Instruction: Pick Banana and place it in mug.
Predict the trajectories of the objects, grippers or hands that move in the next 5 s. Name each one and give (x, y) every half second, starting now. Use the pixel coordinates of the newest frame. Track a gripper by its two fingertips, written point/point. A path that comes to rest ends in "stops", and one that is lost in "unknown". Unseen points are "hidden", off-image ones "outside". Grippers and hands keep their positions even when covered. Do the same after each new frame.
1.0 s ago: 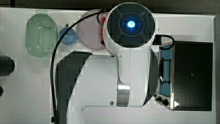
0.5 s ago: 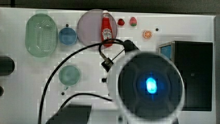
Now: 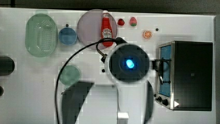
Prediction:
gripper: (127, 78)/(110, 64) (126, 83)/(110, 78) (123, 72)/(108, 73) (124, 73)/(111, 76) (121, 74)/(111, 77) (121, 75)/(114, 76) (125, 71)/(118, 72) (124, 74)/(114, 75) (93, 77)/(84, 78) (76, 77)/(67, 77) (72, 76)/(64, 76)

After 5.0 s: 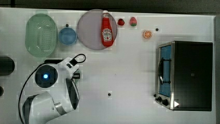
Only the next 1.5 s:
gripper: (72, 76)/(64, 76) (77, 80)/(67, 80) (77, 80)/(61, 80) (95, 71)/(76, 66)

